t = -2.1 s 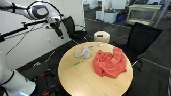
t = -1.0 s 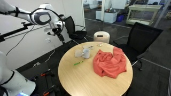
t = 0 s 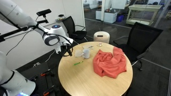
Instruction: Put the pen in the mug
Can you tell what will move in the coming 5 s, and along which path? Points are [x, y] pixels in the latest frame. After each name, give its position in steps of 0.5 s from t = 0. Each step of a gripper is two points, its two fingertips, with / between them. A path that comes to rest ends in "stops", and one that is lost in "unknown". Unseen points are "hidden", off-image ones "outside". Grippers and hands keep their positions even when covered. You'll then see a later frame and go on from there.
green pen: [79, 63] [79, 63] [79, 63] [79, 63] [79, 63] [79, 63] [79, 63] [79, 63] [79, 63] [77, 59] [76, 53]
gripper: [72, 56]/[69, 51] [75, 59]/[72, 54] [78, 61]/[76, 56] [77, 64]/[76, 59] [78, 65]/[77, 60] [81, 64]/[79, 59] [82, 65]/[80, 60] [82, 64]/[81, 62] [82, 63]/[82, 62] [82, 59]/[82, 59] [80, 52]/[80, 51]

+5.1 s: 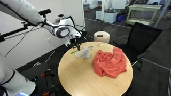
green pen: [75, 52] [74, 49] [74, 50] [75, 51] [78, 50] [80, 47] [83, 46] [84, 46] hidden hidden hidden
gripper: [79, 50]/[79, 49] [78, 48]/[78, 48] [78, 48]/[78, 48] [79, 49]/[79, 49] [81, 47]/[81, 47] [82, 44]/[82, 44] [85, 42]/[84, 42] [84, 43]/[83, 43] [83, 41]/[82, 41] stops

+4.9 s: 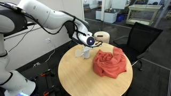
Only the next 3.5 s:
gripper: [83, 40]/[82, 41] [83, 41]/[82, 41] [83, 42]/[82, 42] [84, 43]/[83, 43] [84, 44]/[84, 44] [85, 45]/[84, 46] [87, 45]/[82, 47] [88, 45]/[82, 48]

